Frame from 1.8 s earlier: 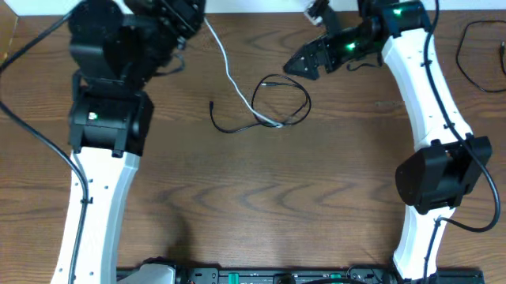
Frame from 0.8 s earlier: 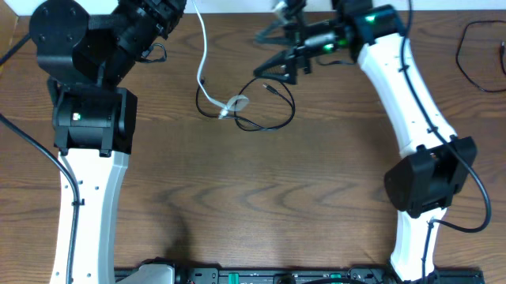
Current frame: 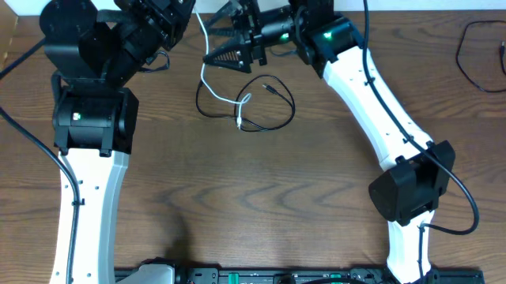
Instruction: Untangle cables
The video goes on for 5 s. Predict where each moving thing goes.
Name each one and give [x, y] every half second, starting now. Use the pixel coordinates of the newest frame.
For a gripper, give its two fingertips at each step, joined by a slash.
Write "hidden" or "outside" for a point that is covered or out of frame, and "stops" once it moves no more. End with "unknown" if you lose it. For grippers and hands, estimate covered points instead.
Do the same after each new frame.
white cable: [213, 76] [196, 57] [187, 79] [209, 67] [266, 69] [384, 47] [462, 54] [494, 82] [495, 102] [498, 101] [499, 101]
robot's left gripper: outside outside [196, 8]/[196, 7] [164, 41]/[167, 23] [157, 48]/[165, 27] [157, 55]/[168, 35] [167, 63]/[178, 44] [176, 66]/[188, 48] [186, 66]/[199, 49] [198, 65]/[212, 50] [213, 77]/[231, 69]
robot's right gripper: [206, 60]/[202, 35] [191, 56]/[191, 52] [191, 53]/[191, 53] [219, 48]/[219, 48] [281, 15]/[281, 15] outside outside outside outside outside [439, 33]/[466, 51]

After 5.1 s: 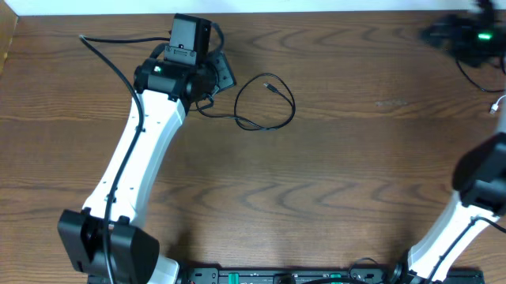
black cable: [253, 106] [253, 106] [253, 106] [253, 106] [255, 104] [264, 97] [338, 79] [431, 90] [497, 138] [502, 143] hidden
robot's left gripper: [210, 81]/[228, 73] [168, 84]/[183, 72] [162, 86]/[178, 74] [163, 86]/[178, 74] [163, 86]/[178, 74] [163, 86]/[178, 74] [163, 87]/[178, 75] [163, 87]/[178, 75] [170, 86]/[186, 75] stops
robot's right gripper: [409, 35]/[437, 48] [286, 80]/[309, 59] [250, 127]/[262, 105] [242, 134]/[250, 117] [243, 128]/[247, 120] [248, 124]/[248, 124] [330, 33]/[330, 33] [447, 45]/[447, 45] outside outside outside

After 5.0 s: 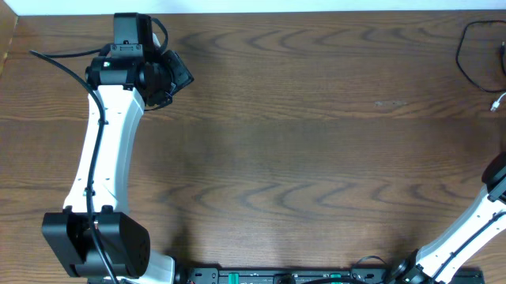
white cable: [499, 101] [501, 126] stops
robot's left gripper: [174, 85]/[189, 74] [173, 79]/[190, 69] [156, 63]/[195, 51] [156, 63]/[196, 51] [156, 63]/[196, 51] [156, 63]/[196, 51] [156, 63]/[196, 51] [156, 63]/[196, 51] [156, 63]/[196, 51] [154, 71]/[193, 59] [145, 73]/[187, 64]
robot's right gripper: outside outside [419, 54]/[469, 48] [414, 87]/[463, 81] [416, 82]/[468, 70] [390, 116]/[442, 95] [369, 157]/[415, 141] [362, 167]/[406, 152] stops

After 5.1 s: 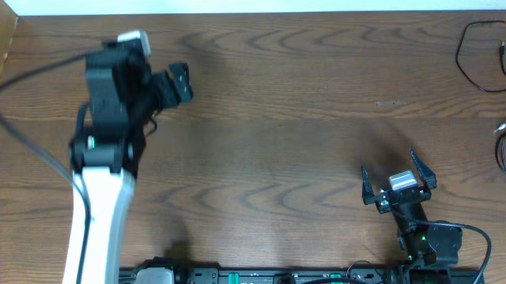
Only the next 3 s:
robot's left gripper: [143, 76]/[186, 68] [144, 122]/[191, 128] [148, 154]/[192, 158] [143, 160]/[186, 161] stops

